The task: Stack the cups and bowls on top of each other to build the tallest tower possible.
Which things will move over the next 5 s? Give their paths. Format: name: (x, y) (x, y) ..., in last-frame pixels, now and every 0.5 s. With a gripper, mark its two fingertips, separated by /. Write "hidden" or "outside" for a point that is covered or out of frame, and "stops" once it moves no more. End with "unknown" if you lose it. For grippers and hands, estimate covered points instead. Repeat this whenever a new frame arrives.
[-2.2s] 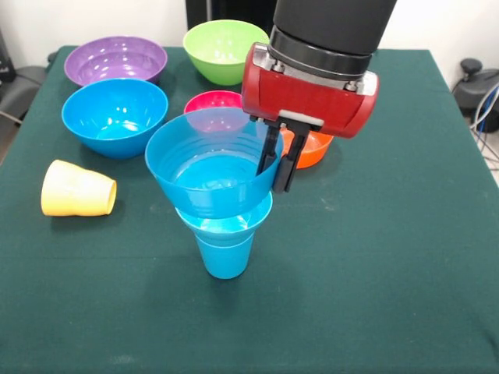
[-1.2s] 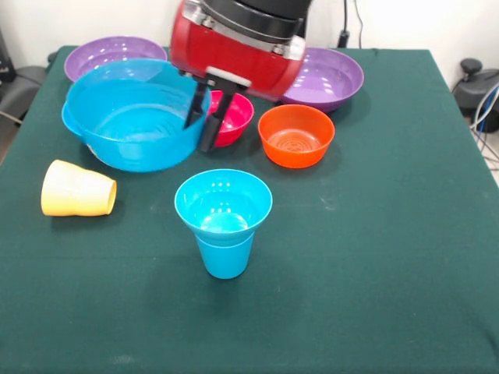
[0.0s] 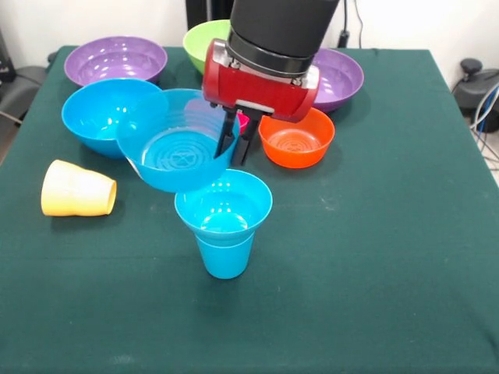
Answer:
translucent blue bowl: (178, 140) (187, 148) (195, 152) (208, 155) (213, 158) (215, 162) (215, 167) (215, 171) (216, 169) (218, 169) (219, 175)
gripper: (234, 164)/(234, 164) (243, 172)/(243, 172) (249, 175)/(249, 175) (262, 177)/(262, 177) (269, 178)/(269, 178) (270, 183)/(270, 183) (271, 192)/(271, 192) (270, 192)/(270, 192) (270, 189)/(270, 189) (270, 188)/(270, 188) (271, 193)/(271, 193)

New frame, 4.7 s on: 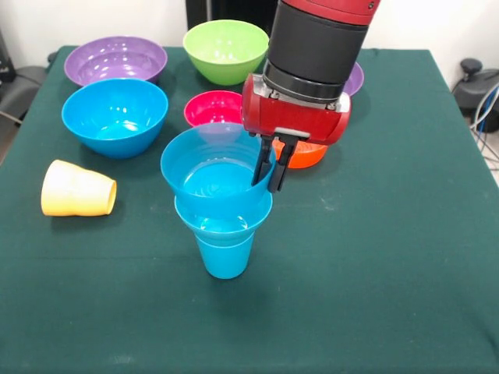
translucent blue bowl: (218, 170) (220, 178) (221, 183) (216, 184) (213, 185) (212, 185) (215, 185) (223, 186) stops
gripper: (270, 189)/(270, 189) (271, 197)/(271, 197) (271, 201)/(271, 201) (267, 202)/(267, 202) (263, 203)/(263, 203) (263, 204)/(263, 204) (264, 203)/(263, 203) (281, 206)/(247, 201) (282, 207)/(248, 202) (284, 201)/(249, 196) (290, 176)/(251, 169)

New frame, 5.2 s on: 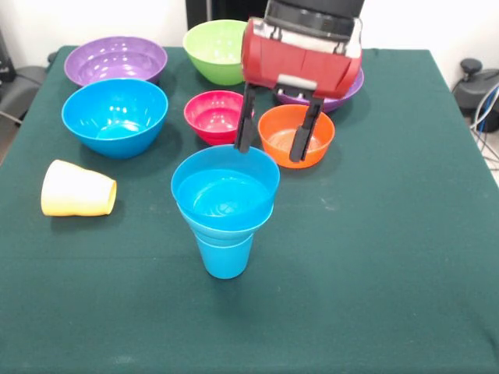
gripper: (298, 149)/(256, 141) (307, 122)/(267, 114) (310, 103)/(275, 97) (310, 89)/(281, 84) (309, 72)/(283, 69) (295, 63)/(270, 60) (239, 57)/(213, 53) (209, 60)/(182, 56) (201, 77)/(173, 74) (211, 96)/(181, 94) (213, 119)/(182, 118)

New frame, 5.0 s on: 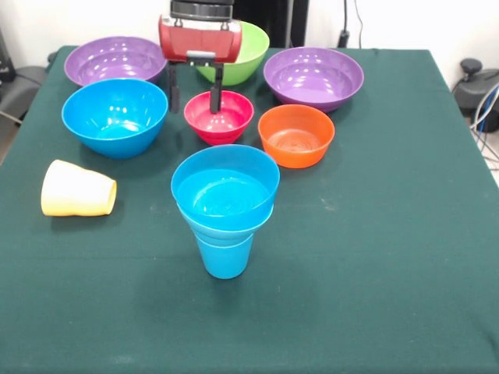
gripper: (213, 114)/(183, 113) (205, 134)/(174, 134) (203, 142)/(174, 142) (198, 141)/(169, 142) (177, 134)/(147, 133) (148, 112)/(117, 109) (142, 100)/(113, 97) (166, 108)/(139, 107) (172, 109)/(145, 108) (163, 106)/(135, 105) (151, 99)/(123, 96)

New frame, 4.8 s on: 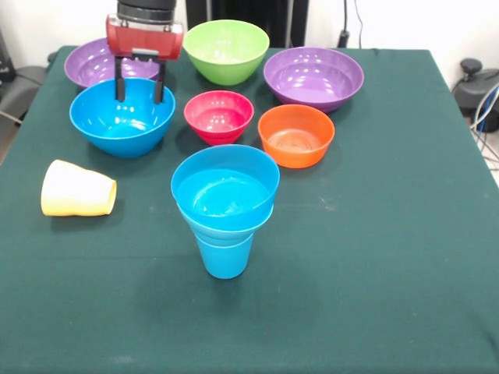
gripper: (156, 102)/(129, 100) (154, 99)/(126, 97) (165, 95)/(136, 94) (172, 95)/(143, 93) (183, 100)/(156, 99) (197, 106)/(171, 106) (207, 109)/(182, 110) (202, 109)/(176, 110) (197, 110)/(172, 111) (203, 112)/(177, 114) (198, 117)/(171, 119)

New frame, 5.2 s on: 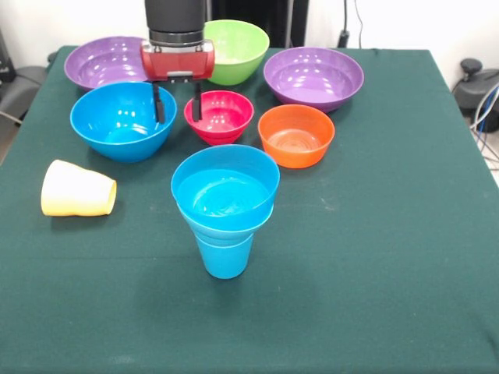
large opaque blue bowl: (123, 122) (123, 122) (125, 120) (130, 118) stops
small pink bowl: (219, 117) (219, 117) (219, 117) (219, 117) (219, 117) (219, 117) (220, 117) (226, 113) (236, 107) stops
gripper: (195, 121)/(168, 122) (190, 127)/(163, 128) (192, 134)/(165, 136) (190, 141)/(163, 143) (187, 143)/(160, 145) (182, 141)/(155, 142) (182, 139)/(155, 141) (188, 131)/(163, 132) (197, 114)/(173, 115) (188, 102)/(163, 103) (179, 99)/(154, 99)

